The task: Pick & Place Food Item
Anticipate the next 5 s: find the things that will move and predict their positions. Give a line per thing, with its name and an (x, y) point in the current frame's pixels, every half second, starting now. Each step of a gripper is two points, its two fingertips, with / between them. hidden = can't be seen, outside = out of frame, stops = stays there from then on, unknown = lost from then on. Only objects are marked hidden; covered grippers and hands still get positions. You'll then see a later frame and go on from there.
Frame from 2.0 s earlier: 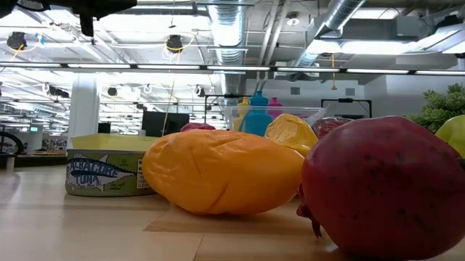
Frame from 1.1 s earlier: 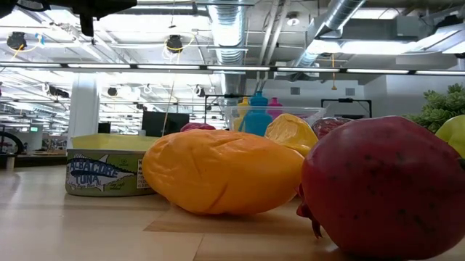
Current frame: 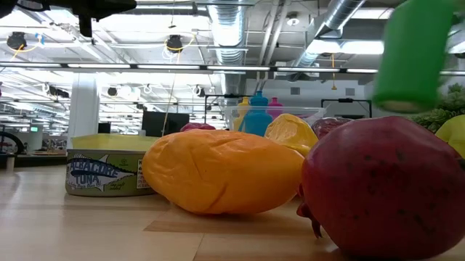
green plastic bottle: (414, 42) (340, 45) (297, 56) (301, 78) (306, 100) (305, 111) (304, 118) (301, 125) stops
robot's left gripper: (136, 4)/(136, 4) (136, 4)/(136, 4) (136, 4)/(136, 4) (136, 4)/(136, 4) (136, 4)/(136, 4) (136, 4)/(136, 4) (136, 4)/(136, 4) (136, 4)/(136, 4) (136, 4)/(136, 4) (136, 4)/(136, 4) outside
robot's right gripper: outside (337, 17)/(338, 20) (307, 32)/(309, 34) (305, 56)/(307, 56) (306, 65)/(308, 65) (303, 78)/(305, 79) (302, 85)/(304, 85) (297, 95)/(300, 96) (295, 93)/(302, 96) (287, 64)/(297, 67) outside

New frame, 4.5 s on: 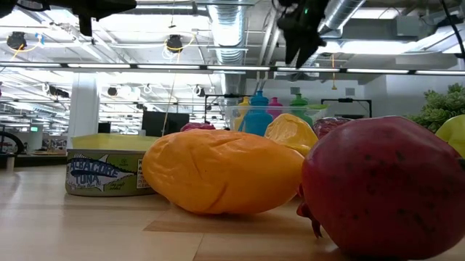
tuna can: (114, 173) (114, 173) (114, 173) (114, 173) (114, 173) (116, 172) (119, 170) (124, 162) (142, 165) (150, 166) (150, 166)
robot's left gripper: (136, 4)/(136, 4) outside (171, 18)/outside (161, 105)/(157, 91) (165, 144)/(152, 137) (168, 161)/(155, 156) (163, 158)/(162, 158) (152, 134)/(152, 134) (160, 107)/(160, 107) (152, 98)/(151, 98) (156, 111)/(145, 98)
robot's right gripper: (287, 64)/(297, 67) outside outside outside outside outside outside outside outside outside outside/(341, 18)

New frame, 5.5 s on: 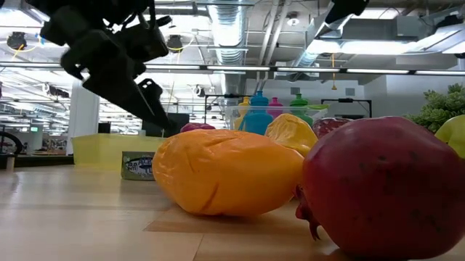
tuna can: (150, 166) (150, 166) (155, 165) (160, 165) (161, 165) (162, 153) (160, 149) (158, 148) (157, 148) (157, 150) (159, 157)
robot's left gripper: (171, 127)/(155, 119) (181, 138)/(163, 135) (181, 157)/(164, 163) (172, 158)/(165, 160) (161, 157)/(161, 157) (169, 128)/(169, 128) (167, 125)/(167, 125) (166, 117)/(166, 117) (165, 118)/(165, 118) (167, 118)/(167, 118) (176, 113)/(176, 113)
robot's right gripper: (332, 4)/(326, 22) (328, 3)/(324, 22) (329, 4)/(324, 22) (332, 7)/(327, 24) (332, 7)/(327, 25) (329, 5)/(325, 23) (276, 7)/(271, 20) (216, 52)/(209, 57) (182, 116)/(179, 111) (174, 130)/(173, 124) (173, 144)/(175, 138)

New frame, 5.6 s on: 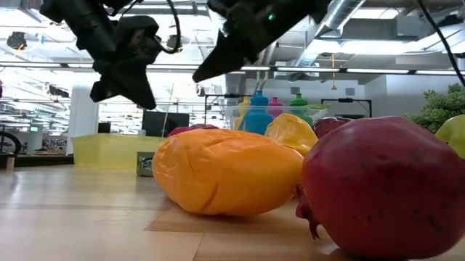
tuna can: (161, 165) (157, 158) (153, 152) (149, 145) (120, 147) (119, 147) (119, 146) (119, 146) (119, 146) (120, 144) (126, 131)
robot's left gripper: (154, 108)/(155, 108) (147, 144)/(151, 142) (140, 159)/(140, 159) (114, 168)/(114, 168) (115, 169)/(115, 169) (138, 121)/(141, 116) (130, 83)/(131, 73) (130, 58)/(127, 45) (122, 102)/(105, 93) (124, 127)/(112, 123) (118, 141)/(111, 141)
robot's right gripper: (196, 81)/(196, 81) (210, 87)/(211, 89) (213, 92)/(214, 94) (215, 93)/(215, 94) (209, 85)/(209, 88) (209, 83)/(208, 89) (222, 96)/(220, 102) (243, 27)/(241, 39) (264, 4)/(264, 20) (262, 14)/(263, 30) (262, 15)/(263, 30)

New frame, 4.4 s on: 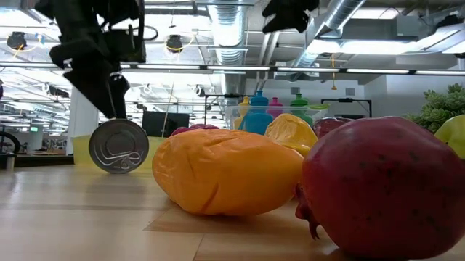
tuna can: (119, 146) (125, 133) (130, 120) (136, 121) (142, 122) (142, 130) (138, 144) (136, 154) stops
robot's left gripper: (125, 124)/(114, 119) (120, 137)/(112, 136) (127, 118)/(126, 113) (125, 97)/(133, 92) (131, 126)/(139, 121) (133, 126)/(139, 119) (132, 136)/(139, 129) (133, 148)/(144, 139) (126, 133)/(141, 123) (158, 73)/(162, 54) (201, 83)/(199, 71)
robot's right gripper: (262, 16)/(263, 31) (261, 15)/(263, 30) (262, 17)/(264, 30) (262, 17)/(263, 30) (261, 16)/(263, 29) (261, 17)/(263, 30) (261, 21)/(263, 33) (261, 21)/(263, 33) (261, 21)/(263, 33) (263, 22)/(264, 34) outside/(284, 11)

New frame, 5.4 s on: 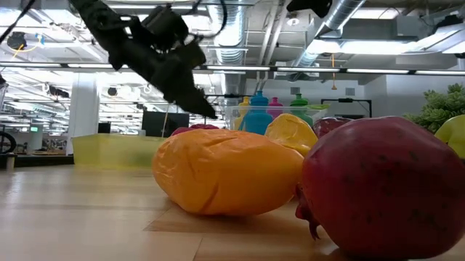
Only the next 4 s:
round red fruit: (203, 144) (203, 144) (201, 124) (198, 83) hidden hidden hidden hidden hidden
robot's left gripper: (217, 118)/(214, 112) (211, 138)/(208, 139) (208, 140)/(207, 142) (195, 69)/(200, 49) outside outside outside outside outside
robot's right gripper: outside/(288, 10) outside/(289, 10) outside/(289, 10) outside/(289, 11) outside/(288, 11) outside/(288, 11) (289, 1)/(287, 16) stops

